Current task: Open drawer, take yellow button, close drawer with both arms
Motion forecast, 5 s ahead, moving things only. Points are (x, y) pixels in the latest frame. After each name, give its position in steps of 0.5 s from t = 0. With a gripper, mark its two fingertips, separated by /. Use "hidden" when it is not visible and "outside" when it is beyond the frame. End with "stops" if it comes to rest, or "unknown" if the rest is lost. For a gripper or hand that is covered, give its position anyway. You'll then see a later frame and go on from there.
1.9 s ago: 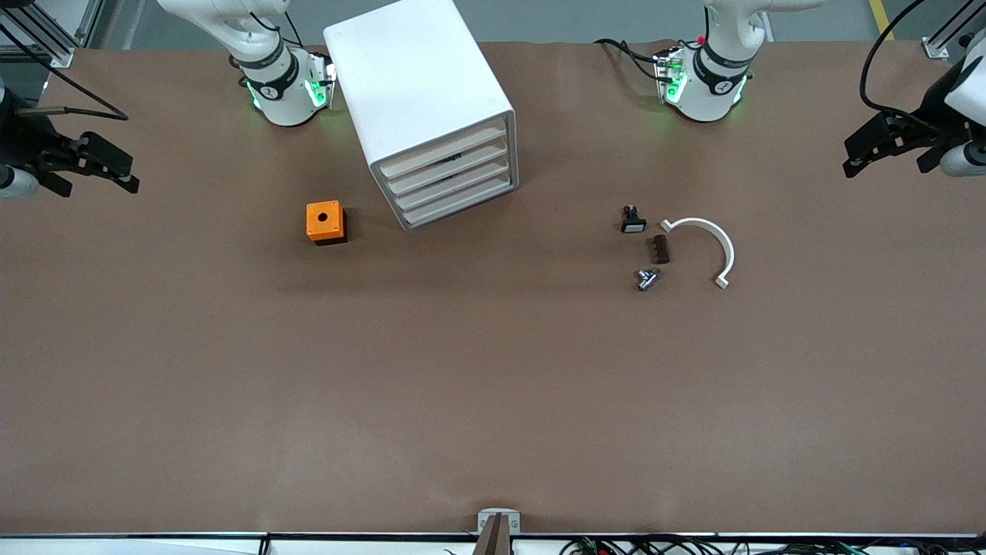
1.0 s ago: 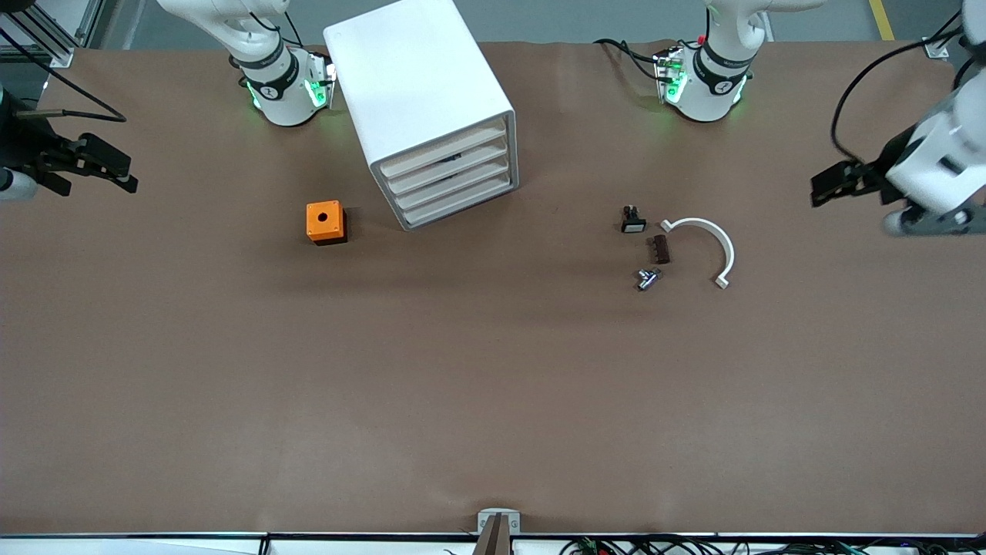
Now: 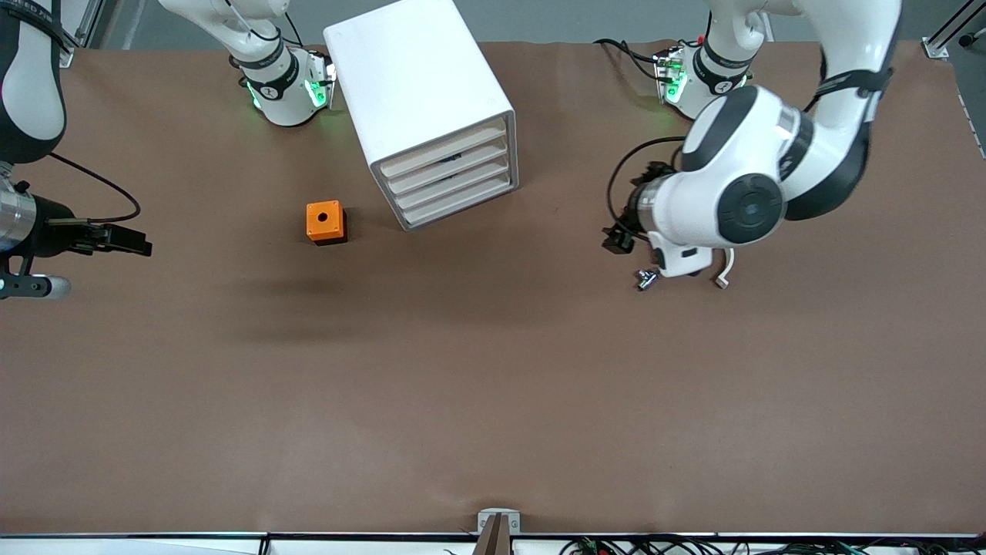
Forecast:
white drawer: (421, 91) (421, 91) (421, 91) (424, 99) (428, 110) (432, 121) (439, 139) (447, 158) stops
yellow button with black body: hidden hidden hidden hidden hidden (442, 153) (448, 168) (454, 188) stops
robot's left gripper: (606, 230)/(631, 185) (539, 196)/(543, 150) (499, 168)/(497, 142) (476, 149)/(474, 131) (470, 144)/(469, 135) (476, 164)/(475, 159) (496, 207)/(494, 201) (504, 229)/(499, 197) (548, 261)/(554, 218) (575, 273)/(603, 235) (561, 267)/(599, 238)
robot's right gripper: (94, 249)/(148, 249) (111, 244)/(165, 252) (146, 234)/(194, 255) (185, 226)/(230, 254) (198, 224)/(242, 254) (263, 222)/(301, 257) (342, 204)/(376, 240) (425, 175)/(457, 209) (443, 160)/(473, 194) (442, 162)/(471, 195) (452, 167)/(478, 197)

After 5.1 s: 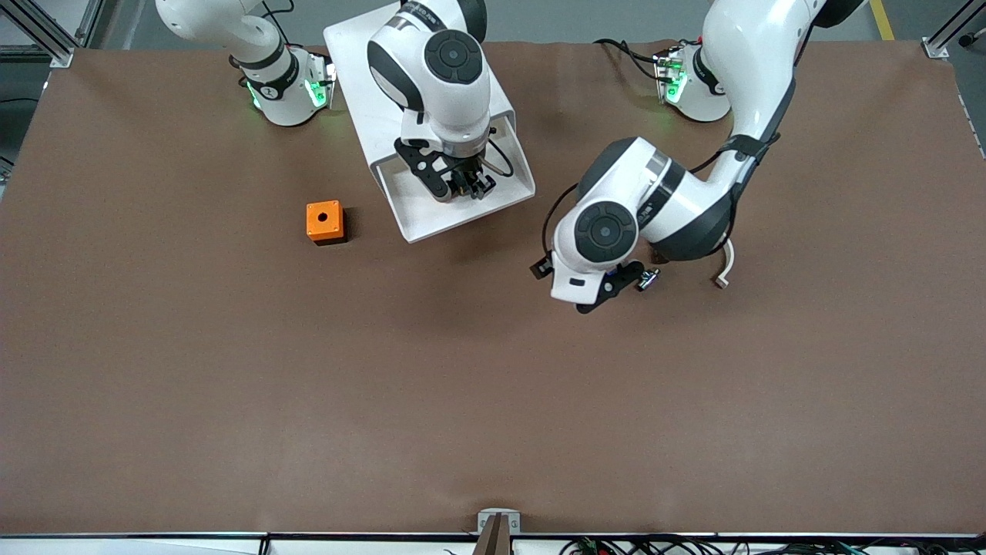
white drawer: (447, 159) (447, 158) (438, 135) (429, 112) (422, 94) stops
yellow button with black body: (454, 188) (450, 186) (337, 241) (224, 297) (135, 344) (150, 351) (160, 350) stops
robot's left gripper: (547, 265)/(585, 237) (514, 247)/(551, 222) (487, 212)/(522, 187) (473, 173)/(506, 148) (473, 171)/(507, 146) (528, 218)/(563, 188) (632, 280)/(668, 245) (743, 292)/(788, 261) (805, 235)/(864, 216) (826, 178)/(894, 171) (826, 160)/(893, 154)
robot's right gripper: (456, 171)/(476, 194) (443, 179)/(457, 193) (271, 231)/(291, 243) (134, 305)/(155, 309) (132, 330)/(152, 332) (147, 340)/(166, 341) (135, 340)/(175, 343) (123, 328)/(166, 332) (92, 283)/(145, 287) (55, 248)/(113, 253) (44, 240)/(106, 243)

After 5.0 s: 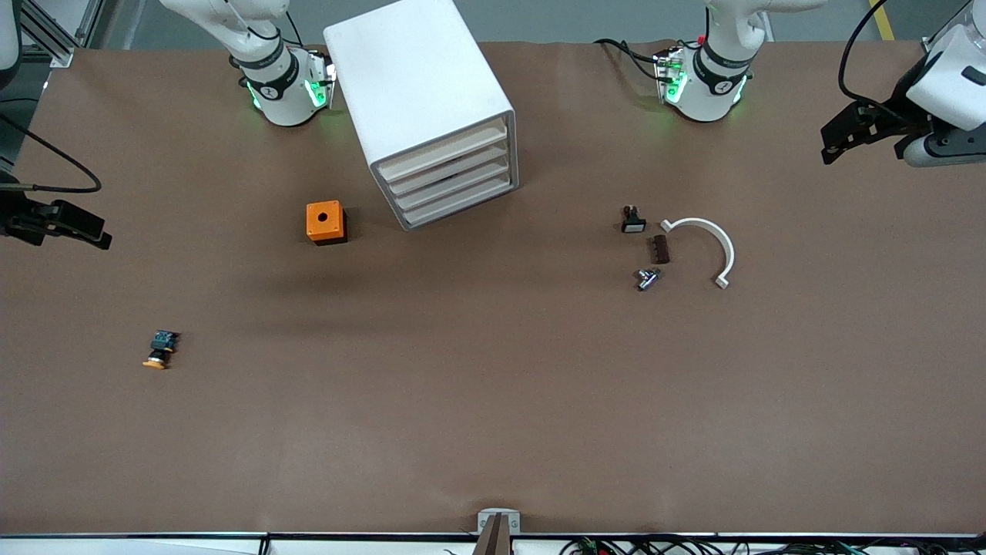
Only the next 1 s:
robot's right gripper: (44, 240)/(106, 244) (46, 207)/(105, 212) (56, 201)/(116, 203)

